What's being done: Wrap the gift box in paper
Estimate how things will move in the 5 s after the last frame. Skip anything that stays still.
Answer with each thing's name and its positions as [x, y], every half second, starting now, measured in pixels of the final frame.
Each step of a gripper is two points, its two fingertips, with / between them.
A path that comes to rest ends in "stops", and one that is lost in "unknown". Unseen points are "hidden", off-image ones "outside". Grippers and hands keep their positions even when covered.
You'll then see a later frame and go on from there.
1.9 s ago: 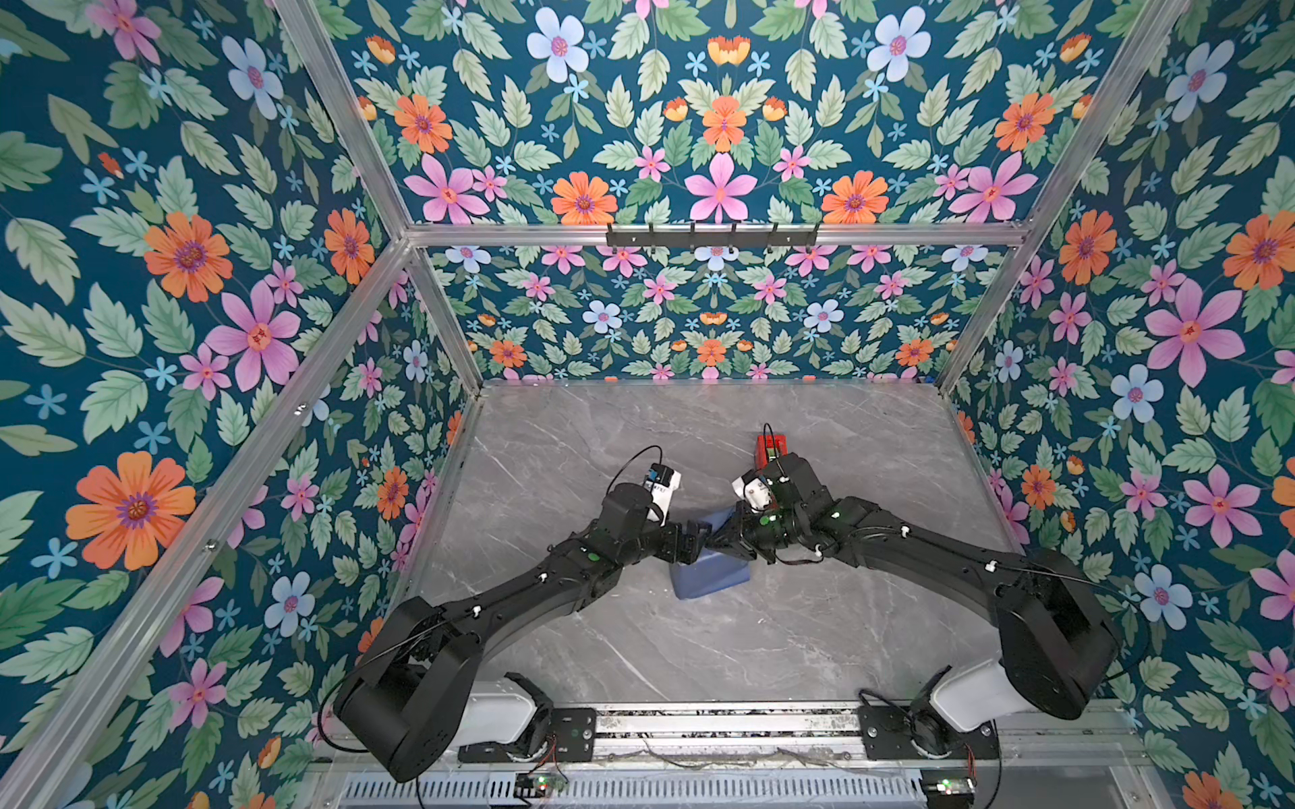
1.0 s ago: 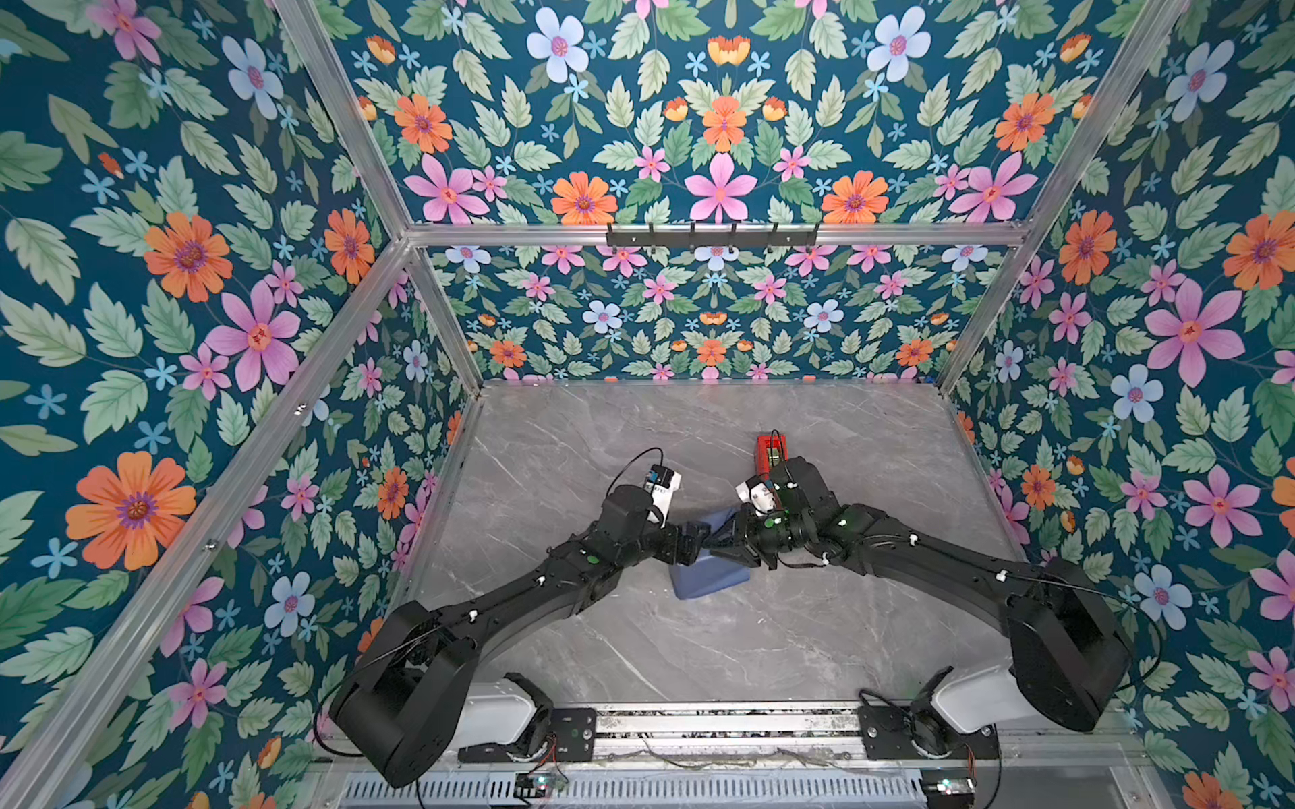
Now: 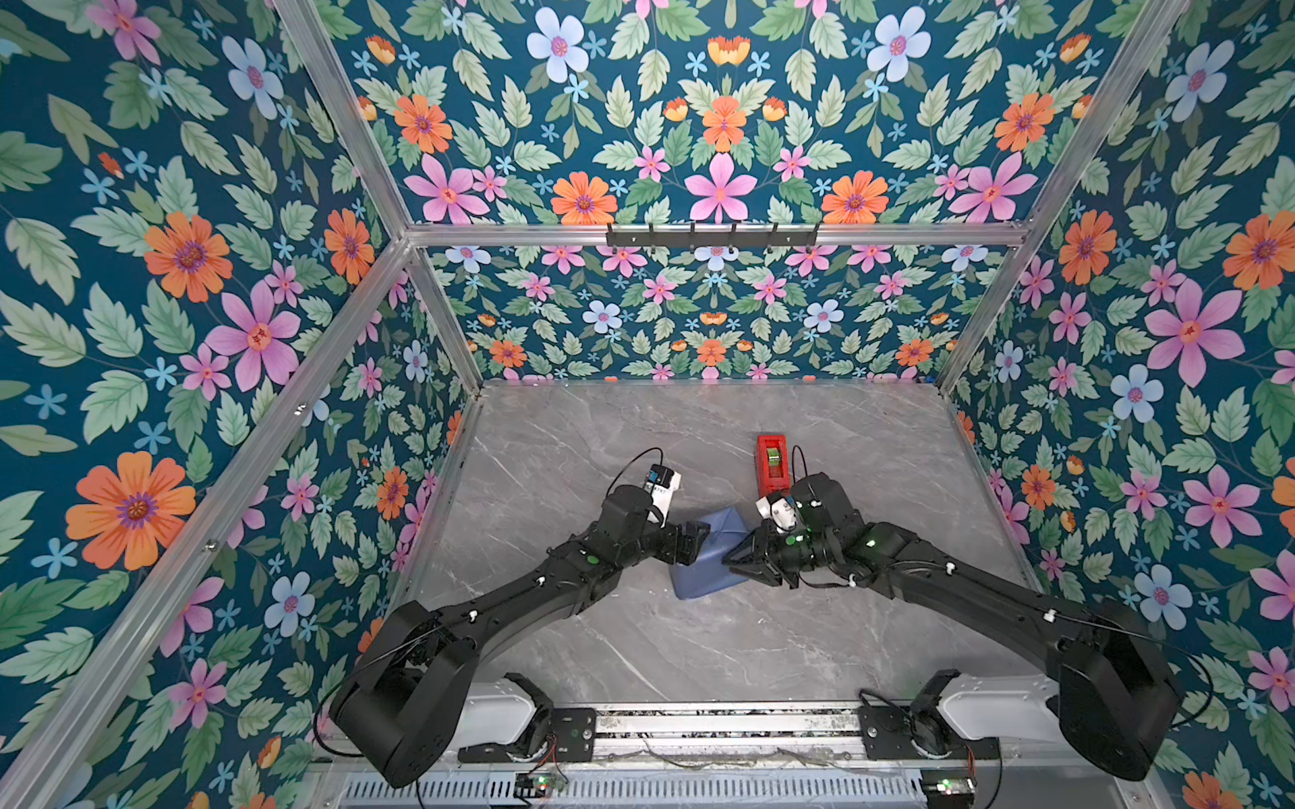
blue wrapped gift box: [706, 552] [706, 552] [706, 552] [706, 552] [706, 552] [705, 548] [702, 541] [698, 529] [686, 496] [694, 510] [704, 530]
robot's left gripper: [667, 517]/[706, 531] [666, 517]/[705, 531] [666, 517]/[705, 531] [666, 517]/[705, 531] [667, 515]/[707, 529] [664, 497]/[707, 512] [655, 562]/[696, 583] [638, 513]/[679, 518] [627, 494]/[664, 484] [665, 511]/[693, 503] [618, 492]/[661, 487]
robot's right gripper: [721, 559]/[728, 566] [704, 530]/[709, 533] [708, 537]/[711, 539] [720, 549]/[722, 550] [710, 536]/[715, 539] [738, 538]/[755, 540] [741, 562]/[768, 554] [729, 512]/[756, 510] [709, 483]/[739, 489] [708, 506]/[729, 515] [768, 499]/[811, 502]

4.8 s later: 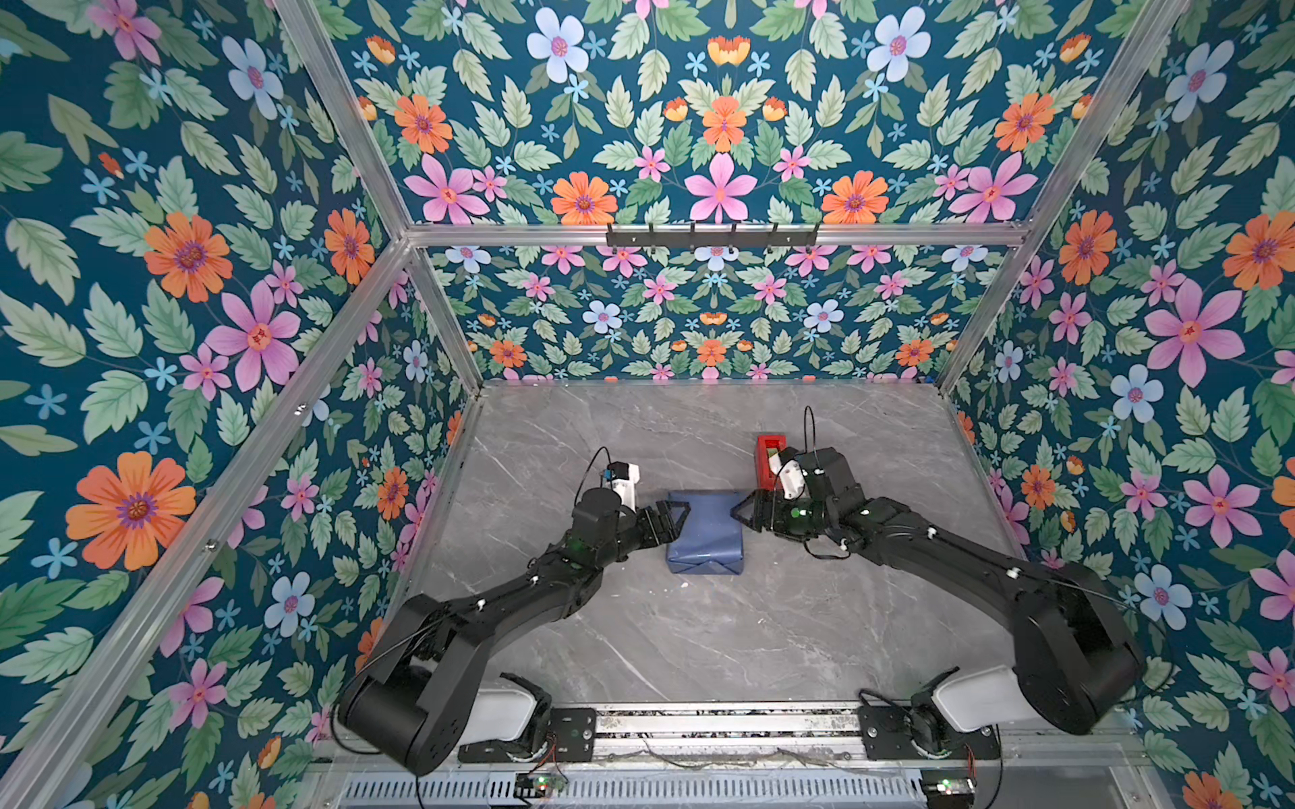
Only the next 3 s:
robot's left gripper: [655, 512]/[687, 505] [549, 480]/[602, 472] [506, 508]/[557, 497] [513, 495]/[562, 489] stops
robot's right gripper: [733, 511]/[760, 519] [850, 493]/[902, 505] [870, 506]/[920, 516] [869, 497]/[915, 506] stops

